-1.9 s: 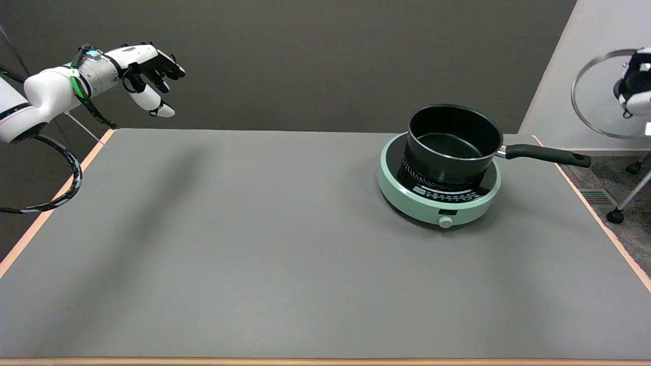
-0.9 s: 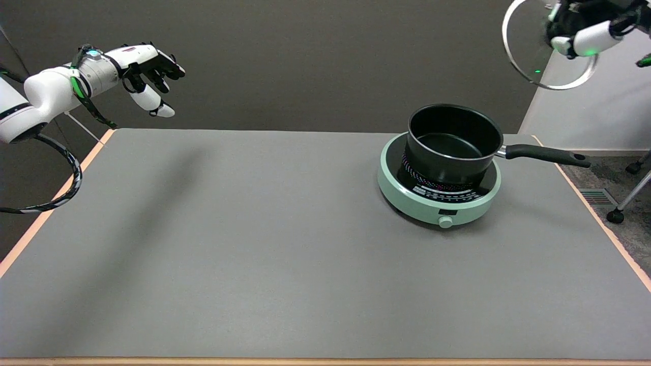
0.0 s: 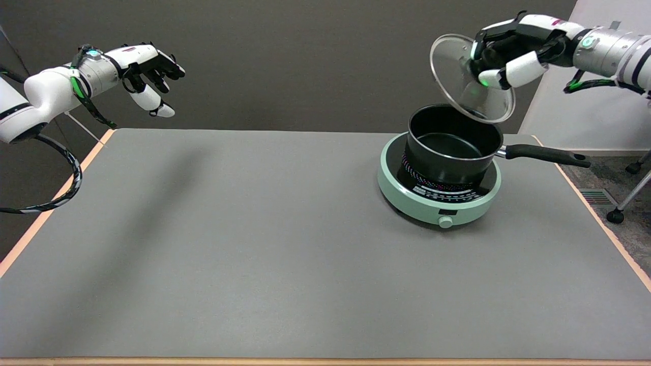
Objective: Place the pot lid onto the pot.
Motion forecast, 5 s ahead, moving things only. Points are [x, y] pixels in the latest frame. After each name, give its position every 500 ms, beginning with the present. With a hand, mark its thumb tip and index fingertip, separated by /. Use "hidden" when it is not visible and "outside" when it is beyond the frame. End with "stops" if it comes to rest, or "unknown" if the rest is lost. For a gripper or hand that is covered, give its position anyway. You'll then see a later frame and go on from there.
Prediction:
glass pot lid with black knob: [472, 78] [461, 87] [449, 93] [443, 79] [438, 84] [441, 103] [450, 111] [461, 112] [466, 116] [461, 126] [458, 126]
right robot hand: [481, 77]/[473, 69] [469, 86]/[462, 77] [457, 91]/[449, 82] [451, 80]/[443, 71] [446, 85]/[438, 76] [448, 101]/[438, 93] [455, 108]/[445, 101] [465, 108]/[454, 101] [469, 112]/[458, 105] [466, 121]/[453, 115] [463, 121]/[449, 115]

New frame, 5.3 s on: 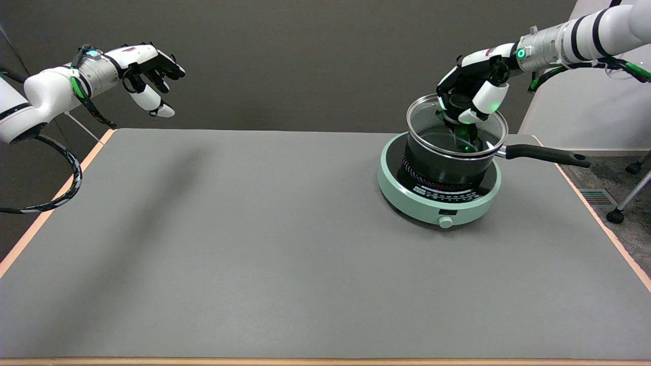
right robot hand: [461, 119]/[448, 114] [460, 119]/[447, 114] [462, 121]/[449, 116] [463, 121]/[450, 116] [462, 123]/[449, 118] [460, 124]/[448, 119] [460, 124]/[448, 119] [459, 124]/[443, 117] [458, 124]/[435, 114] [460, 122]/[433, 112] [462, 115]/[433, 96]

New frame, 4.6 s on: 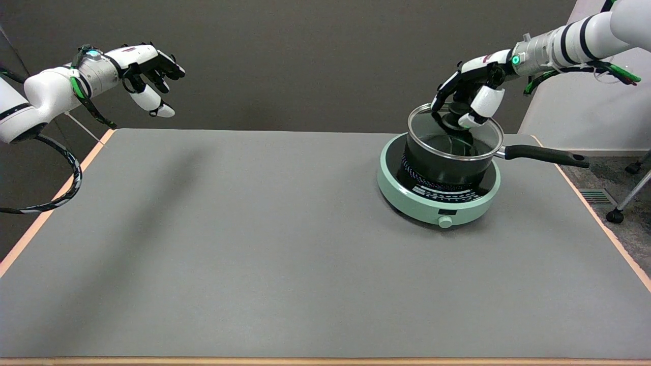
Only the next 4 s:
right robot hand: [461, 122]/[433, 112] [462, 113]/[433, 93] [470, 86]/[439, 62] [487, 66]/[463, 45] [505, 45]/[488, 29] [522, 24]/[512, 12] [558, 31]/[535, 13] [595, 37]/[559, 15] [616, 41]/[573, 15]

